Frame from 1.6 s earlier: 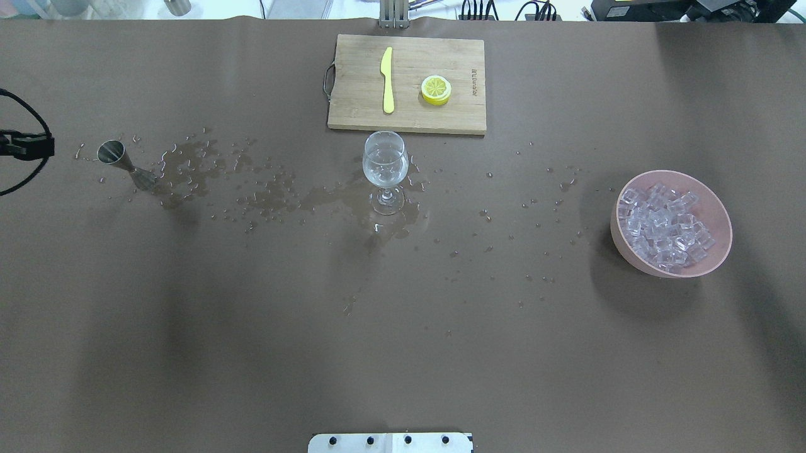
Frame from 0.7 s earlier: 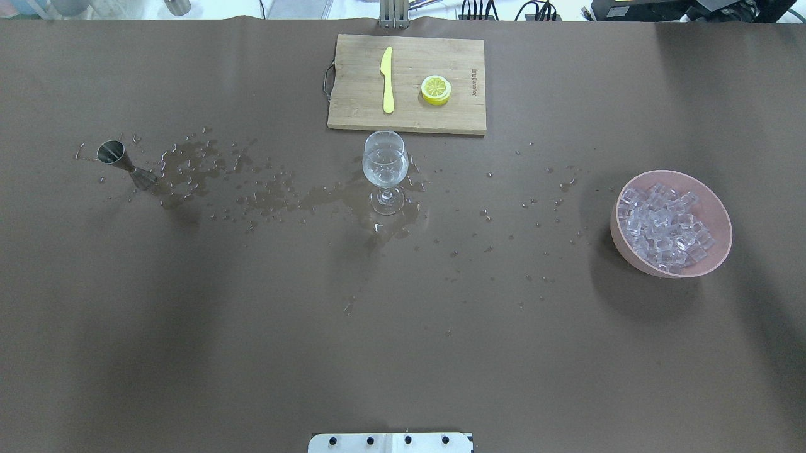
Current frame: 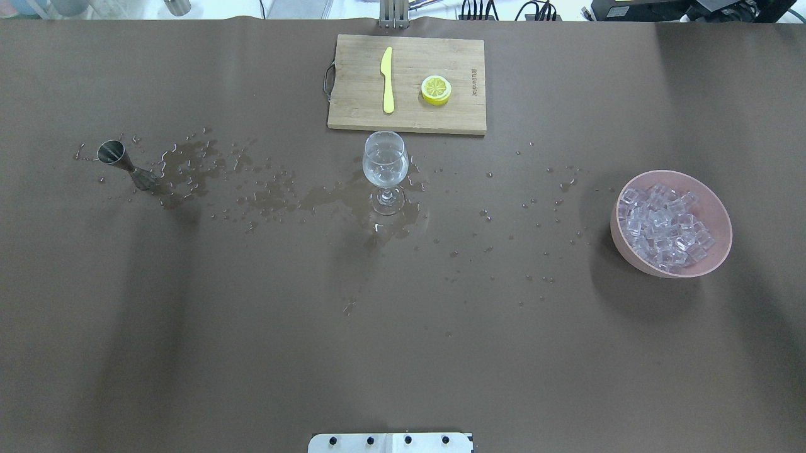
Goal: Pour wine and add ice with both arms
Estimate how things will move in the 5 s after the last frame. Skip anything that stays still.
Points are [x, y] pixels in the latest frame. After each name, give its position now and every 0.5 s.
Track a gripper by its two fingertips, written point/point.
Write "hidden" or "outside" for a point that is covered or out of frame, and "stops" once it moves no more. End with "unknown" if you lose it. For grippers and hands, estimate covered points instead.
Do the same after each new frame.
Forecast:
clear ice cube: [659, 226] [659, 226] [659, 226] [659, 226] [659, 226] [659, 226] [659, 226] [655, 218] [647, 201] [639, 183] [612, 158]
robot's right gripper: outside [726, 163]/[783, 164] [648, 206]/[703, 204] [646, 214]/[693, 210] [652, 215]/[677, 212] [651, 218]/[676, 215] [645, 222]/[670, 219] [647, 224]/[671, 222] [650, 224]/[667, 222] [639, 202]/[652, 200] [529, 142]/[542, 141]

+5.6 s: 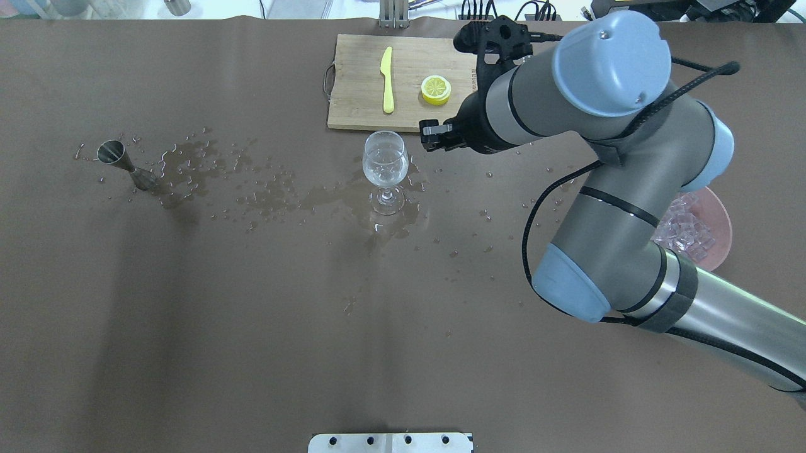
clear ice cube: [448, 147] [418, 150] [395, 151] [388, 149] [383, 150] [383, 158] stops
robot's right gripper: [427, 146]/[441, 145] [408, 151]/[423, 150] [397, 150]/[412, 149] [385, 145]/[400, 144] [378, 146]/[393, 145] [370, 150]/[396, 147] [352, 151]/[408, 143] [396, 126]/[452, 115] [538, 104]/[589, 92] [684, 127]/[732, 115] outside

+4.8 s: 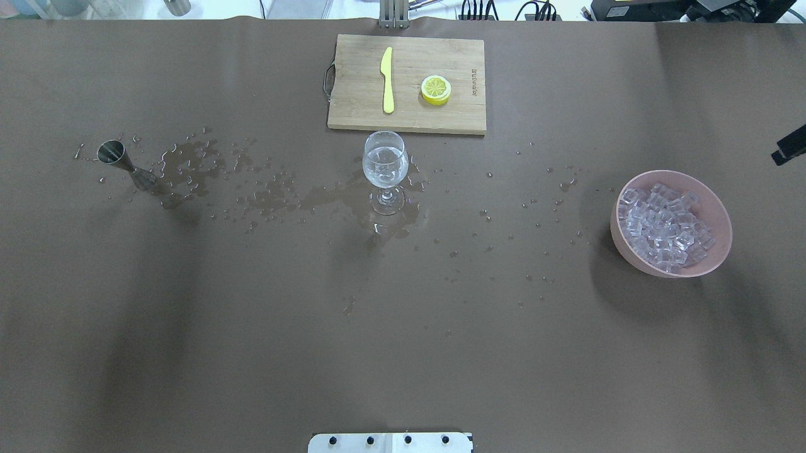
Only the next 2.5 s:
robot's right gripper: [764, 157]/outside outside outside outside stops

